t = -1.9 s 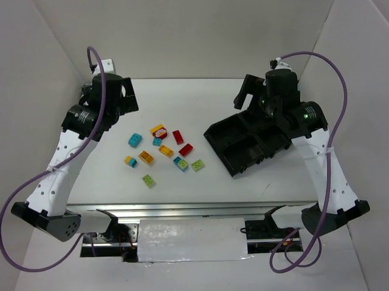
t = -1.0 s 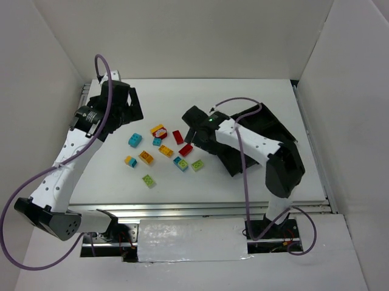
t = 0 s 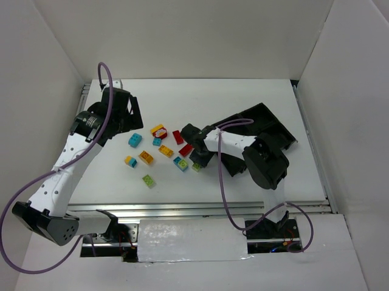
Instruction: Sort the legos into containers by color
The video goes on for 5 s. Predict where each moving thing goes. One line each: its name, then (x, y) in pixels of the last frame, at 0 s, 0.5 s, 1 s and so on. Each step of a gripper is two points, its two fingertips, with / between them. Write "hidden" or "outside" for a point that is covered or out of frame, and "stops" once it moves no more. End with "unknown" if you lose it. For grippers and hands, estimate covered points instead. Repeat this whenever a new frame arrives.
lime green square brick: (197, 166) (224, 133) (247, 116) (255, 125) hidden hidden (252, 122) stops
larger lime green brick: (148, 181) (148, 181) (148, 181) (148, 181) (148, 181) (148, 181) (148, 181) (157, 177) (230, 121) (258, 118) (262, 122)
robot's left gripper: (113, 126)/(137, 121) (115, 126)/(139, 121) (120, 124)/(143, 120) (123, 127)/(146, 123) (116, 155)/(136, 146) (86, 150)/(101, 134) (85, 154)/(101, 136) (88, 150)/(104, 134) (122, 141)/(141, 132) (131, 135)/(150, 129) (137, 132)/(157, 127)
robot's right gripper: (197, 163)/(202, 166) (219, 122)/(225, 127) (253, 113)/(258, 118) (256, 105)/(268, 115) (164, 142)/(182, 136) (144, 172)/(159, 162) (142, 184)/(150, 177) (153, 177)/(160, 173) (243, 95)/(250, 98) (253, 110)/(267, 116) (204, 114)/(220, 115)

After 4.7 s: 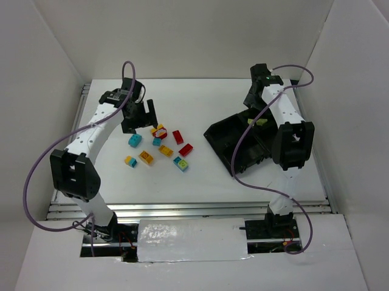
red rectangular brick: (177, 137) (177, 137) (177, 137) (199, 129) (221, 121) (227, 124) (227, 134) hidden hidden hidden (227, 138)
red rectangular brick: (185, 150) (185, 150) (185, 150) (185, 150) (185, 150) (185, 150) (185, 150) (186, 150) (187, 151) (205, 137) (235, 133)
robot's left gripper: (136, 132)/(156, 127) (130, 132)/(149, 125) (122, 141)/(142, 133) (123, 139)/(142, 131) (125, 138)/(145, 130) (127, 139)/(146, 131) (127, 140)/(146, 132) (119, 139)/(139, 131) (117, 143)/(138, 136) (119, 142)/(140, 135) (122, 137)/(142, 130)
robot's right gripper: (250, 108)/(265, 115) (176, 130)/(192, 128) (171, 138)/(185, 134) (176, 138)/(183, 136) (228, 104)/(235, 106) (225, 122)/(232, 123) (212, 127)/(227, 129) (178, 139)/(195, 144) (186, 151)/(193, 154) (217, 124)/(223, 128) (231, 123)/(243, 130)

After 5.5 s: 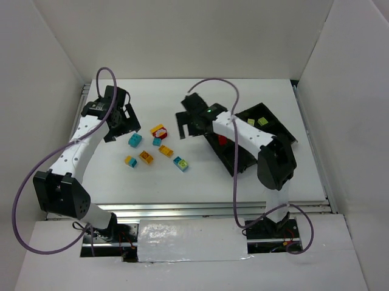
yellow rectangular brick: (166, 151) (166, 151) (163, 153) (189, 140) (261, 124) (273, 139) hidden hidden (266, 142) hidden (266, 142)
yellow-orange rounded brick: (146, 158) (146, 158) (146, 158) (146, 158) (146, 158) (146, 158) (146, 158) (146, 158) (148, 156) (171, 136) (224, 107)
robot's left gripper: (115, 139)/(135, 130) (107, 140)/(127, 130) (111, 143)/(130, 133) (112, 142)/(131, 132) (112, 140)/(131, 131) (114, 141)/(134, 132) (107, 141)/(126, 130) (91, 142)/(109, 127) (93, 146)/(111, 132) (97, 144)/(115, 131) (129, 141)/(148, 136)
robot's right gripper: (184, 136)/(203, 132) (162, 151)/(177, 142) (161, 158)/(167, 153) (174, 138)/(180, 136) (265, 131)/(271, 135) (271, 133)/(281, 141) (204, 124)/(221, 124) (147, 152)/(161, 144) (143, 161)/(155, 152) (148, 160)/(153, 156) (262, 116)/(268, 120)

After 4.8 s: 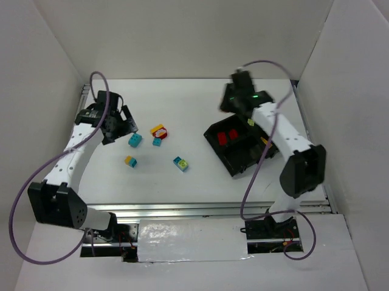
yellow-orange rounded brick: (224, 107) hidden hidden (278, 141) (277, 141) (277, 141) (277, 141) hidden hidden hidden hidden
long teal brick: (181, 164) (181, 164) (181, 164) (181, 164) (181, 164) (181, 164) (178, 154) (173, 127) (173, 128) (175, 128) (176, 128)
small lime green brick: (183, 164) (183, 164) (183, 164) (183, 164) hidden hidden hidden (179, 124) (179, 127) (182, 126) hidden
robot's left gripper: (114, 140)/(134, 131) (150, 139)/(170, 138) (157, 142)/(177, 143) (135, 145)/(154, 139) (119, 147)/(138, 138) (123, 148)/(141, 139) (128, 145)/(147, 137) (171, 124)/(178, 123) (176, 123)/(179, 123) (177, 122)/(178, 122) (178, 125)/(178, 126)
robot's right gripper: (218, 109)/(225, 111) (271, 138)/(278, 143) (268, 127)/(283, 137) (186, 151)/(201, 143) (172, 164)/(185, 155) (182, 169)/(189, 165) (182, 158)/(188, 155) (176, 130)/(179, 130) (175, 133)/(177, 134) (179, 133)/(179, 133) (201, 112)/(202, 113)

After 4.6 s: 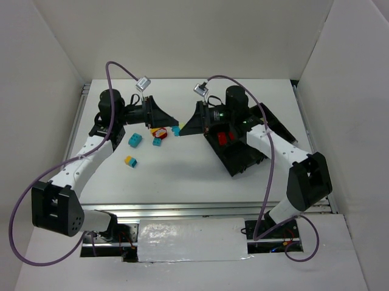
long teal brick: (175, 128) (176, 128) (178, 129) (202, 137) (227, 146) (247, 154) stops
teal rounded brick: (135, 140) (135, 140) (135, 140) (135, 140) (135, 140) (135, 140) (135, 140) (135, 140) (137, 139) (160, 122) (184, 105)
robot's left gripper: (177, 122)/(178, 122) (178, 123)/(178, 124) (177, 122)/(182, 123) (203, 132)/(209, 134) (238, 146)/(243, 149) (242, 138)/(256, 145) (166, 100)/(186, 98) (129, 129)/(147, 125) (129, 140)/(143, 137) (130, 141)/(137, 139) (180, 107)/(187, 106)
robot's right gripper: (180, 132)/(180, 132) (206, 105)/(209, 108) (253, 117)/(259, 121) (251, 110)/(267, 121) (282, 98)/(295, 118) (270, 109)/(284, 126) (240, 106)/(259, 117) (206, 118)/(227, 123) (205, 120)/(226, 124) (204, 121)/(224, 125) (248, 105)/(264, 119)

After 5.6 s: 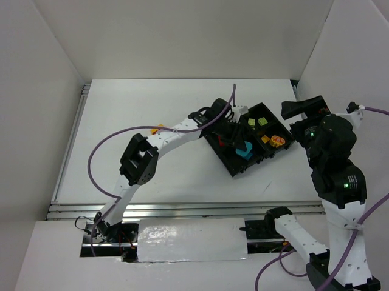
teal rounded brick: (244, 149) (238, 155) stops
small teal square brick: hidden hidden (157, 142) (157, 142) (158, 142) (163, 138) hidden (245, 141) (253, 152) stops
robot's left gripper: (240, 148)/(245, 149) (225, 131)/(241, 134) (144, 120)/(162, 117) (151, 140)/(165, 140) (156, 142)/(162, 142) (168, 134)/(175, 135) (224, 125)/(230, 127) (242, 137)/(252, 140) (213, 123)/(229, 125) (142, 119)/(159, 113) (146, 133)/(162, 126)
robot's right gripper: (284, 101)/(297, 120) (272, 107)/(287, 122) (232, 121)/(251, 129) (227, 120)/(247, 128) (226, 119)/(246, 126) (228, 117)/(247, 125) (257, 96)/(275, 111) (262, 95)/(280, 111) (257, 97)/(275, 111) (237, 102)/(256, 112) (232, 105)/(251, 114)

